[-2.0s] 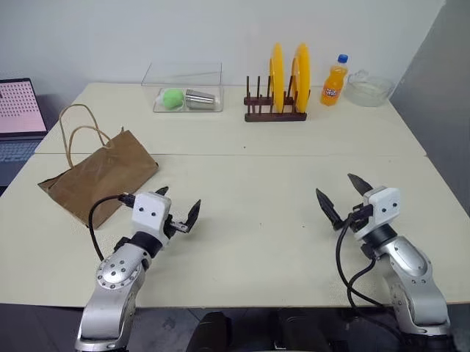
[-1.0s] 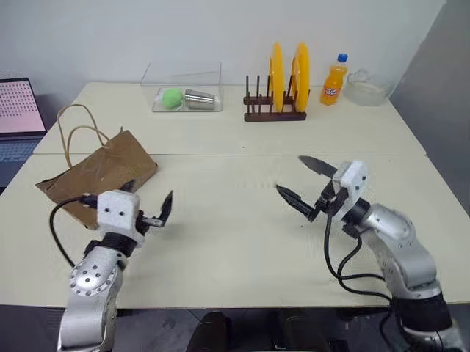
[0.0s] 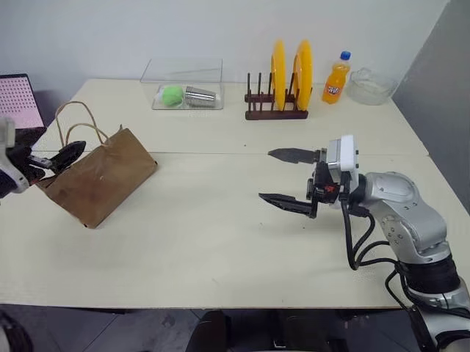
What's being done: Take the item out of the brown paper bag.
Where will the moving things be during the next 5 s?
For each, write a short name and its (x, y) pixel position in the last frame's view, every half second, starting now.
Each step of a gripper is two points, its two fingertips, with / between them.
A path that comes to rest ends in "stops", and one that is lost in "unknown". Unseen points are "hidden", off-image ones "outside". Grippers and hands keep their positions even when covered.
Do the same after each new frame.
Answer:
brown paper bag: (98, 173) (94, 174) (99, 169) (159, 147) (214, 148) (235, 154) (237, 155) (236, 155) (235, 156) (234, 156) (231, 156)
left gripper: (46, 128)/(86, 142) (71, 114)/(91, 128) (93, 98)/(95, 101) (156, 69)/(159, 73) (225, 73)/(228, 77) (249, 82)/(252, 86) (251, 85)/(254, 89) (237, 99)/(242, 108) (214, 121)/(223, 139) (190, 142)/(204, 171) (181, 163)/(200, 191)
right gripper: (258, 194)/(268, 153) (260, 194)/(271, 152) (264, 202)/(274, 160) (279, 218)/(290, 178) (290, 223)/(306, 188) (296, 224)/(316, 191) (297, 222)/(319, 190) (293, 203)/(312, 176) (287, 172)/(300, 153) (280, 142)/(287, 129) (262, 136)/(266, 126)

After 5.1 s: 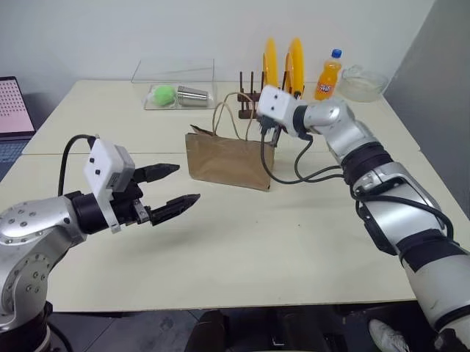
brown paper bag: (230, 156) (227, 161) (219, 205) (222, 204) (223, 204) (225, 204) (226, 200) (230, 183) stops
left gripper: (180, 166)/(201, 195) (183, 185)/(202, 214) (165, 248)/(174, 285) (178, 235)/(180, 272) (199, 228)/(193, 264) (219, 228)/(208, 258) (231, 238)/(227, 246) (246, 190)/(248, 194) (247, 190)/(250, 194) (249, 169)/(252, 173) (253, 143)/(255, 147)
right gripper: (258, 136)/(261, 126) (248, 150)/(250, 147) (239, 187)/(241, 183) (249, 210)/(252, 197) (263, 239)/(268, 214) (274, 262)/(280, 227) (272, 260)/(279, 224) (272, 268)/(272, 227) (245, 253)/(240, 219) (242, 251)/(239, 228) (243, 250)/(242, 239)

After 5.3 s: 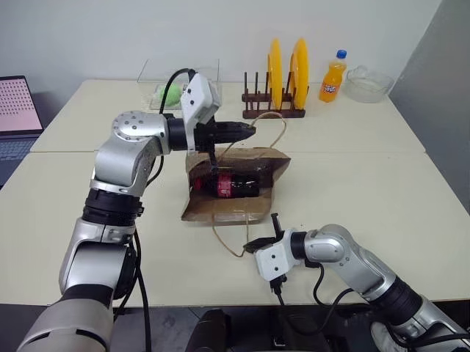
brown paper bag: (232, 184) (233, 182) (232, 181) (232, 180) (231, 180) (229, 182) (225, 184) (221, 186) (222, 183) (224, 179) (227, 176)
cola bottle with red label: (228, 186) (229, 184) (229, 184) (228, 185) (227, 187) (225, 187) (222, 188) (218, 188) (229, 172) (241, 152) (298, 128)
left gripper: (255, 128)/(256, 131) (254, 128)/(255, 132) (253, 126)/(254, 129) (251, 122)/(253, 126) (249, 119)/(251, 123) (247, 119)/(248, 123) (243, 120)/(245, 124) stops
right gripper: (244, 249)/(243, 246) (262, 250)/(261, 235) (233, 208)/(234, 187) (224, 198)/(226, 176) (224, 199)/(226, 177) (226, 200)/(227, 177) (227, 201)/(226, 177) (229, 202)/(226, 177) (241, 188)/(240, 159) (253, 172)/(254, 138) (302, 153)/(309, 118)

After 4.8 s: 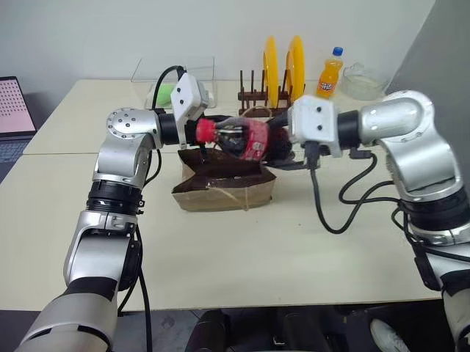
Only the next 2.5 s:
cola bottle with red label: (248, 139) (340, 149) (340, 170) (341, 172) (340, 171) (338, 170)
left gripper: (239, 120)/(241, 124) (242, 123)/(243, 127) (242, 125)/(243, 129) (241, 126)/(242, 130) (229, 124)/(234, 140) (191, 101)/(210, 130)
right gripper: (260, 163)/(263, 125) (338, 168)/(347, 143) (343, 186)/(350, 163) (355, 180)/(367, 149) (290, 187)/(314, 156) (268, 191)/(294, 161)

